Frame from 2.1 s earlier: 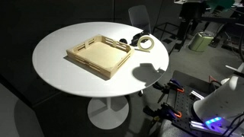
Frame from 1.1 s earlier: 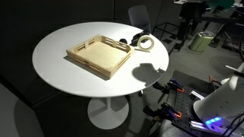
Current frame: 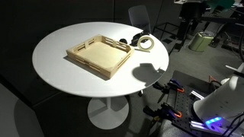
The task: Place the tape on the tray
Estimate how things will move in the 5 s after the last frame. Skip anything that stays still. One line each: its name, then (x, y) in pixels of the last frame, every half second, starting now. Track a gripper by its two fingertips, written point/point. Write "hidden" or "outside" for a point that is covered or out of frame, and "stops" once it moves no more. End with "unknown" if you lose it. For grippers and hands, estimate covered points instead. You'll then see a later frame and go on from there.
gripper: (181, 46)/(177, 49) (181, 46)/(177, 49) (181, 46)/(177, 49) (181, 46)/(177, 49) (181, 46)/(177, 49) (178, 44)/(174, 47) (163, 32)/(158, 34) (161, 25)/(158, 30) (158, 24)/(156, 30) (155, 24)/(152, 30) (154, 25)/(151, 30)

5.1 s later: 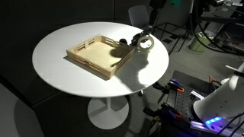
roll of masking tape: (146, 43) (146, 43) (146, 43) (145, 43) (145, 43) (141, 40) (136, 37) (131, 34) (125, 36) (122, 41) (121, 44)
gripper: (152, 25)/(150, 31) (148, 31)/(146, 37) (149, 37)/(148, 42) (149, 40)/(149, 42) (149, 40)/(148, 42) (145, 36)/(145, 38) (139, 33)/(139, 35) (135, 30)/(135, 32) (128, 31)/(129, 33) (124, 37)/(125, 39) (123, 40)/(124, 41)

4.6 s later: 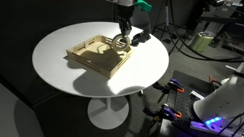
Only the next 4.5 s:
roll of masking tape: (121, 43) (121, 45) (121, 46) stops
gripper: (123, 38)/(124, 40) (123, 40)/(125, 41) (123, 37)/(127, 42) (124, 34)/(129, 41) (131, 27)/(133, 34) (146, 28)/(143, 35) (159, 24)/(150, 30) (167, 16)/(158, 20) (172, 12)/(165, 17) (172, 13)/(166, 18)

